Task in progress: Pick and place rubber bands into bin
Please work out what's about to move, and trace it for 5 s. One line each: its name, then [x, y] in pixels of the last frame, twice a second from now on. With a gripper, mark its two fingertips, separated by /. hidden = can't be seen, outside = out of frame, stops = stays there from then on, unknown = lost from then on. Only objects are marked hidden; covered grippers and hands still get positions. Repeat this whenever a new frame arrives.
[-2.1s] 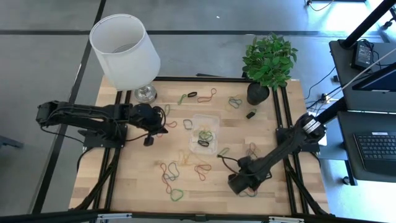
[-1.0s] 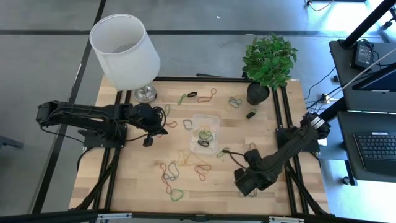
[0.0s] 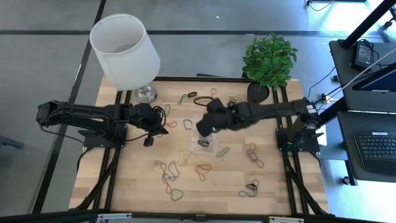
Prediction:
robot's left gripper: [168, 134]/[168, 134] [168, 134]/[168, 134] [169, 133]/[168, 133] [169, 133]/[168, 133] [170, 132]/[170, 132] [183, 111]/[183, 111] [193, 93]/[193, 94] [193, 87]/[196, 91] [192, 93]/[194, 96] [194, 101]/[194, 101] [200, 96]/[200, 96]
robot's right gripper: [209, 116]/[209, 116] [207, 124]/[207, 124] [207, 127]/[208, 126] [208, 129]/[212, 125] [213, 127]/[215, 123] [237, 131]/[237, 129] [240, 133]/[241, 132] stops

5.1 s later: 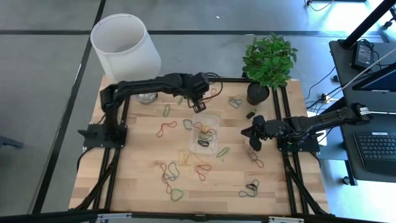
robot's left gripper: [201, 97]/[201, 97] [208, 123]/[208, 123] [206, 131]/[206, 132] [208, 123]/[209, 128] [194, 124]/[194, 124] [168, 139]/[168, 139] [158, 145]/[158, 146] stops
robot's right gripper: [241, 133]/[241, 132] [241, 132]/[241, 131] [241, 132]/[241, 131] [241, 132]/[241, 131] [237, 129]/[237, 129] [219, 150]/[219, 150] [202, 178]/[202, 177] [210, 177]/[210, 176] [197, 183]/[197, 178] [219, 175]/[222, 170] [233, 169]/[235, 165]

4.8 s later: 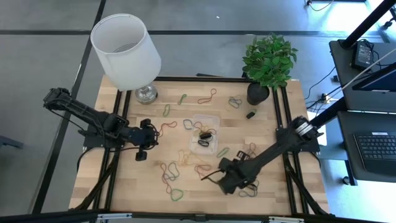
green rubber band: [223, 152] [223, 152] [223, 152] hidden hidden hidden hidden hidden hidden hidden [204, 147]
robot's left gripper: [158, 144]/[158, 144] [159, 143]/[159, 143] [160, 140]/[160, 140] [160, 138]/[160, 138] [160, 138]/[160, 138] [160, 138]/[160, 138] [160, 139]/[160, 139] [160, 139]/[160, 140] [161, 141]/[161, 141] [167, 148]/[167, 148] [178, 156]/[178, 157]
robot's right gripper: [231, 172]/[233, 167] [234, 158]/[235, 154] [228, 152]/[228, 145] [227, 153]/[227, 150] [226, 161]/[226, 161] [208, 139]/[208, 139] [208, 145]/[208, 144] [205, 148]/[207, 143] [213, 154]/[214, 151] [236, 164]/[236, 164] [250, 158]/[250, 158]

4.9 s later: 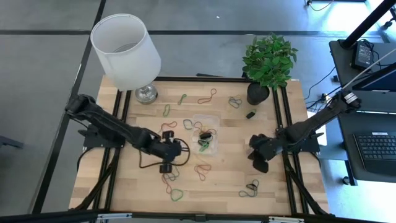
robot's left gripper: [178, 155]/[178, 155] [173, 159]/[174, 163] [173, 161]/[173, 162] [174, 162]/[175, 163] [169, 164]/[170, 167] [170, 164]/[170, 164] [174, 161]/[174, 161] [187, 152]/[187, 152] [205, 126]/[205, 126] [205, 135]/[205, 135] [202, 146]/[202, 147]

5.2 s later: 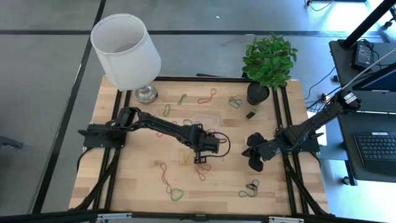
robot's left gripper: [202, 145]/[202, 146] [203, 140]/[204, 144] [187, 151]/[188, 152] [176, 159]/[177, 160] [160, 165]/[166, 165] [160, 169]/[164, 169] [161, 167]/[161, 167] [177, 152]/[177, 152] [203, 127]/[203, 127] [200, 139]/[200, 139] [200, 141]/[201, 141]

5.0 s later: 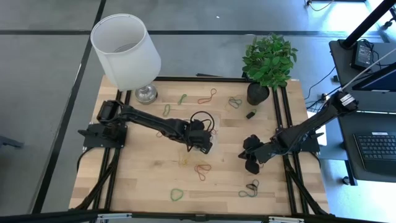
robot's left gripper: [200, 141]/[201, 141] [197, 141]/[200, 143] [197, 137]/[200, 140] [193, 126]/[195, 131] [180, 122]/[181, 128] [163, 118]/[163, 124] [156, 116]/[156, 122] stops
robot's right gripper: [239, 158]/[239, 157] [239, 158]/[239, 158] [237, 158]/[237, 157] [232, 152]/[232, 152] [226, 146]/[226, 146] [246, 152]/[246, 152] [253, 155]/[254, 155] [250, 156]/[254, 155] [250, 156]/[254, 155] [249, 156]/[252, 156] [254, 154]/[257, 154]

